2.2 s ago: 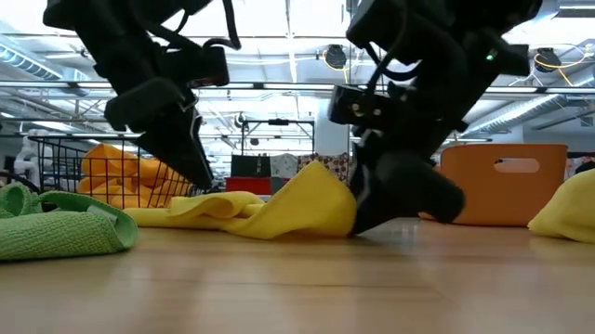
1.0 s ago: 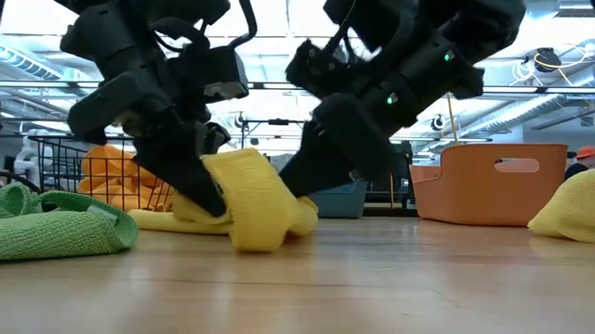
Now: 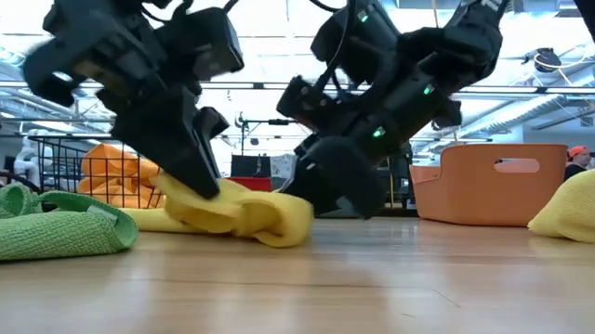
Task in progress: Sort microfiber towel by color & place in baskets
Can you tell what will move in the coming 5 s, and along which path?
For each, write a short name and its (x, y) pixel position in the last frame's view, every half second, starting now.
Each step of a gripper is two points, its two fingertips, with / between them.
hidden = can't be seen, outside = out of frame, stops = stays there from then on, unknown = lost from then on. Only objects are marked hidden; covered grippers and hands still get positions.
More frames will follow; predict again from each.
yellow microfiber towel: (228, 212) (271, 151) (314, 91) (358, 41) (404, 35) (385, 36) (338, 30) (328, 20) (327, 13) (316, 27) (280, 50)
robot's left gripper: (216, 196)/(211, 195) (209, 150)/(202, 147) (212, 162)/(207, 162) (250, 129)/(246, 128) outside outside outside outside outside outside (283, 26)/(283, 25)
robot's right gripper: (263, 226)/(263, 226) (296, 206)/(296, 206) (339, 131)/(339, 131) outside outside outside outside outside outside outside outside/(362, 20)

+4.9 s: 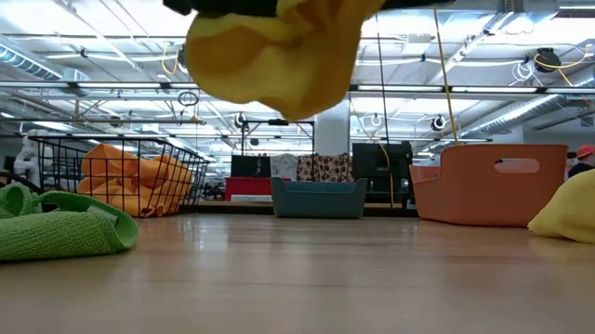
yellow microfiber towel: (284, 46) (265, 65) (260, 72) (262, 76) (266, 75) (273, 69) (276, 68) (290, 65) (322, 61) (328, 112) (352, 130)
robot's left gripper: (294, 12)/(294, 10) (271, 49)/(272, 49) (268, 55)/(268, 55) (258, 69)/(259, 69) (272, 49)/(272, 49) (276, 38)/(276, 37) (280, 26)/(273, 4) (237, 39)/(233, 18) (200, 52)/(196, 38) (201, 54)/(197, 39) (222, 54)/(220, 39)
robot's right gripper: outside/(366, 10) outside/(334, 26) (331, 15)/(338, 53) outside/(340, 35) outside/(317, 30) (280, 25)/(288, 52) (288, 42)/(289, 46) (300, 49)/(300, 51) (329, 51)/(331, 51) (332, 101)/(334, 101) (353, 124)/(355, 123)

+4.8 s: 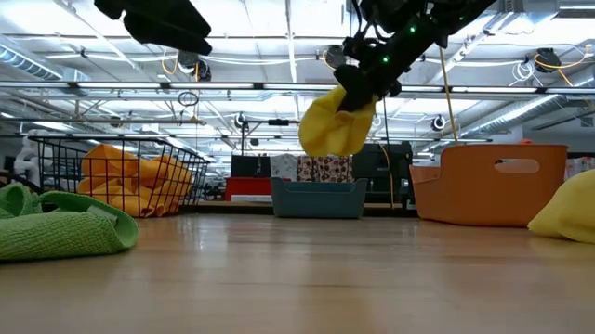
yellow microfiber towel: (337, 122) (375, 140) (407, 123) (425, 117) (428, 126) (442, 134) (455, 149) (469, 175) hidden hidden hidden
robot's left gripper: (211, 50)/(209, 32) (234, 59)/(232, 47) (238, 54)/(237, 40) (241, 55)/(242, 39) (251, 89)/(252, 79) (254, 89)/(254, 81) (262, 76)/(263, 64) (262, 77)/(262, 65) (262, 77)/(262, 65) (262, 77)/(262, 65) (259, 77)/(256, 59)
robot's right gripper: (339, 113)/(341, 113) (375, 129)/(377, 128) (408, 99)/(410, 99) (423, 111)/(425, 112) (433, 118)/(435, 118) (451, 126)/(453, 126) (462, 135)/(465, 134) (465, 167)/(468, 166) (461, 169)/(483, 164) (447, 140)/(474, 137) (470, 87)/(469, 119)

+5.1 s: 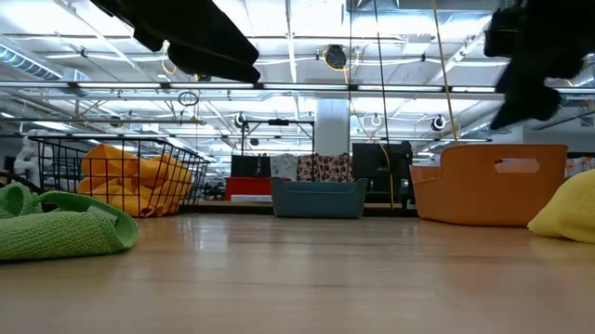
yellow microfiber towel: (581, 212) (580, 217) (567, 215) (535, 202) (490, 158) (441, 39) (462, 36) (484, 93) (494, 139) (490, 166) (485, 181)
robot's left gripper: (259, 77)/(256, 58) (265, 82)/(265, 67) (267, 84)/(267, 72) (267, 84)/(267, 72) (267, 83)/(267, 72) (268, 83)/(267, 71) (267, 83)/(265, 71) (261, 81)/(251, 60) (184, 106)/(138, 72) (158, 102)/(95, 61) (130, 106)/(50, 57)
robot's right gripper: (496, 93)/(492, 128) outside outside (580, 244)/(581, 243) (456, 163)/(456, 165) (415, 1)/(415, 4) (445, 18)/(446, 20) (473, 90)/(475, 91) (480, 139)/(482, 139) (468, 160)/(474, 160) (454, 141)/(472, 144)

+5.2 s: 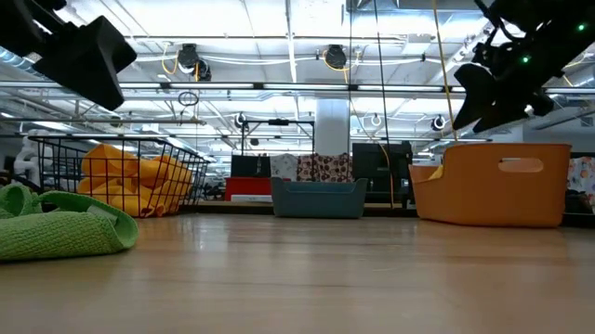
green microfiber towel: (54, 225) (54, 225) (54, 225) (57, 225) (78, 229) (153, 202) (259, 142) (307, 116) (315, 121) (323, 120) (334, 98)
robot's left gripper: (117, 103)/(26, 47) (44, 141)/outside outside outside outside (135, 225)/(127, 230) (283, 129)/(282, 131) (338, 50)/(338, 51) (341, 64)/(342, 65) (318, 110)/(318, 112) (301, 131)/(301, 133)
robot's right gripper: (453, 129)/(472, 132) (421, 67)/(427, 82) (425, 60)/(421, 78) (433, 12)/(420, 37) (433, 14)/(420, 39) (433, 15)/(420, 39) (425, 42)/(415, 61) (398, 74)/(394, 89) (387, 56)/(382, 74) (388, 72)/(385, 84) (395, 84)/(390, 94)

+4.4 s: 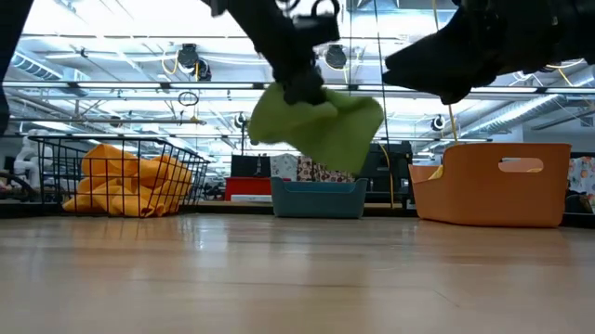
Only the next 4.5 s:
green microfiber towel: (321, 124) (332, 102) (342, 80) (353, 58) (367, 51) (372, 51) (372, 51) (372, 42) (370, 20) (368, 9)
robot's left gripper: (322, 103)/(322, 105) (302, 129)/(302, 130) (334, 106)/(335, 106) (378, 24)/(379, 21) (409, 2)/outside outside (318, 27)/outside outside outside outside
robot's right gripper: (386, 65)/(383, 79) (394, 80)/(389, 91) (387, 96)/(395, 103) (378, 70)/(383, 89) (384, 7)/(374, 45) (379, 32)/(379, 33) (379, 32)/(379, 33) (379, 32)/(379, 33) outside outside

